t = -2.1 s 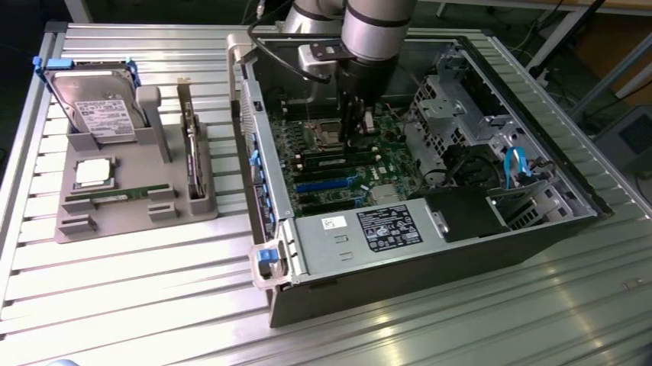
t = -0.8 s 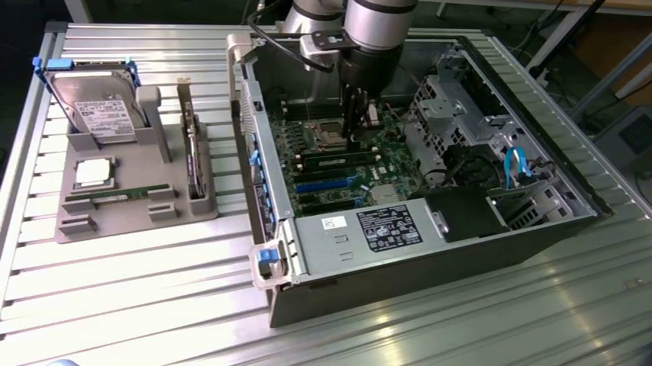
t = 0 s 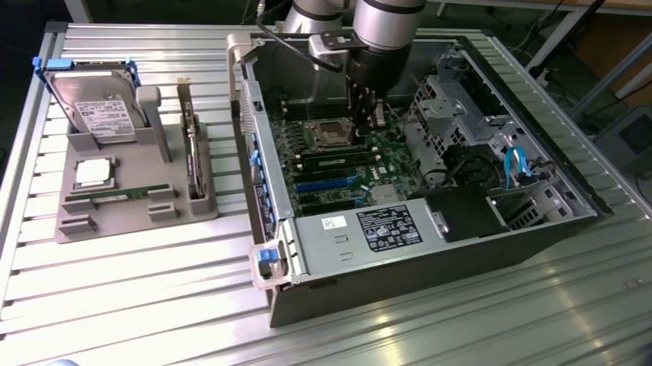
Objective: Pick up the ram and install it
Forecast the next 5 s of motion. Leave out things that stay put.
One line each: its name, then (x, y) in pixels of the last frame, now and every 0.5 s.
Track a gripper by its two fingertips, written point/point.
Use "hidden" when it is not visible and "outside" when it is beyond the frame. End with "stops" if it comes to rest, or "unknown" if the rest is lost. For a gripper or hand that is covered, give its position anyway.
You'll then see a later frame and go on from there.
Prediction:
black two-finger gripper: (359, 144)/(359, 141) (364, 146)/(364, 143) (370, 148)/(370, 145) (376, 149)/(376, 146) (378, 150)/(378, 147) (377, 150)/(377, 147) (376, 154)/(376, 151) (372, 155)/(372, 152) (366, 154)/(366, 151) (359, 153)/(359, 150) (353, 152)/(353, 149)

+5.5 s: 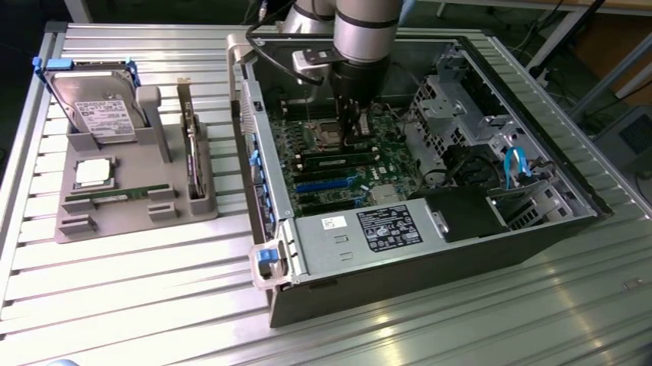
black two-finger gripper: (346, 151)/(346, 148) (343, 157)/(343, 154) (345, 151)/(345, 148) (349, 142)/(349, 139) (354, 135)/(354, 132) (354, 134)/(354, 131) (354, 133)/(354, 130) (353, 133)/(353, 130) (351, 133)/(351, 130) stops

